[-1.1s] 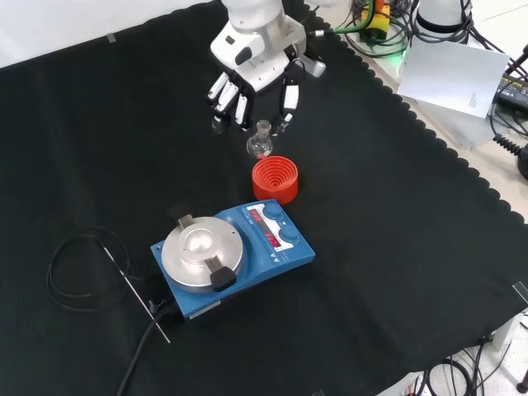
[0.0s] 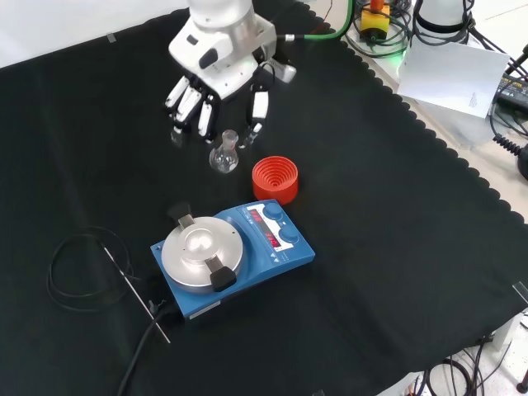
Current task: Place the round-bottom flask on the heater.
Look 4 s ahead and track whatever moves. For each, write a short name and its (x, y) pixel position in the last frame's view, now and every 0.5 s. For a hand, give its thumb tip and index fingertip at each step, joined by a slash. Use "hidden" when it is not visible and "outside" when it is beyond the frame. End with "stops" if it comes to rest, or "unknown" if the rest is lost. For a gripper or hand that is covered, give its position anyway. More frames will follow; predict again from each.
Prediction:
clear round-bottom glass flask: (224, 154) (218, 179) (212, 202) (210, 219) (204, 225) (200, 230) (200, 233) stops
white five-fingered robot hand: (242, 146)/(216, 144) (234, 170)/(208, 170) (227, 192)/(201, 194) (225, 209)/(200, 214) (221, 213)/(194, 219) (216, 217)/(189, 223) (218, 216)/(188, 225) (225, 212)/(185, 225) (232, 209)/(182, 225)

